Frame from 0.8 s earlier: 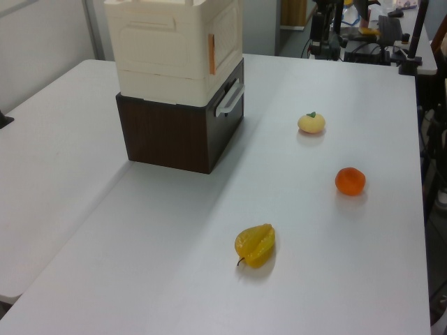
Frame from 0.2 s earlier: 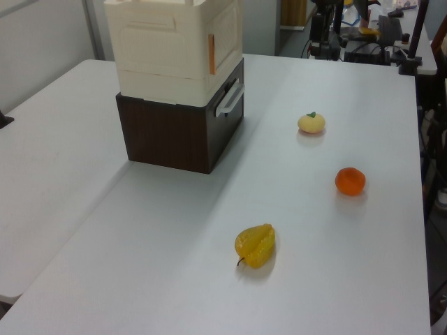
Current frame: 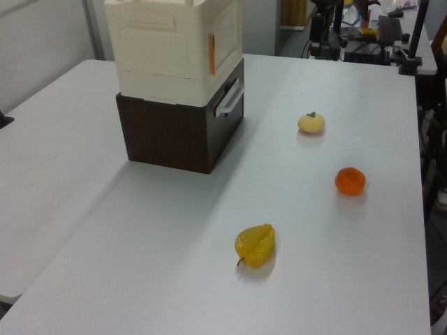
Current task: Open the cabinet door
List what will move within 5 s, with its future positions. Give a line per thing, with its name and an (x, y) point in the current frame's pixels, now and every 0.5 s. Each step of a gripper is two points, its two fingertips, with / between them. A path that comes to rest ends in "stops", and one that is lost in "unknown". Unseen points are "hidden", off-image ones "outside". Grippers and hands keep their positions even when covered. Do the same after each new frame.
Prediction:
cream cabinet door with orange handle: (223, 40) (223, 40) (223, 40) (223, 40) (223, 40) (223, 40) (223, 40) (224, 41) (230, 41) (237, 42) (242, 41)
gripper: (323, 42)/(315, 56) (319, 45)/(312, 59) (293, 41)/(285, 53) (263, 33)/(253, 45) (230, 41)/(221, 51) (219, 40)/(212, 48) (215, 42)/(212, 45) (215, 43)/(214, 45) (231, 44)/(230, 46) (258, 46)/(252, 54) (273, 17)/(265, 27)

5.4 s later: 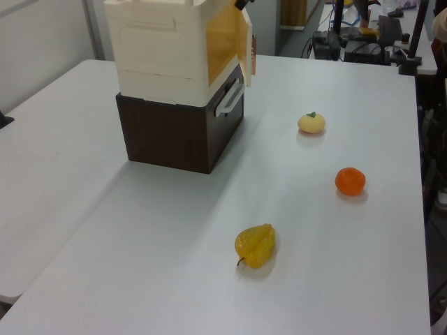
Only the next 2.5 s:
cream cabinet door with orange handle: (244, 41) (249, 40) (266, 34) (279, 28) (281, 24) (281, 22)
gripper: (247, 1)/(236, 9) (241, 23)/(230, 30) (280, 28)/(270, 39) (304, 38)/(293, 52) (315, 54)/(305, 68) unknown

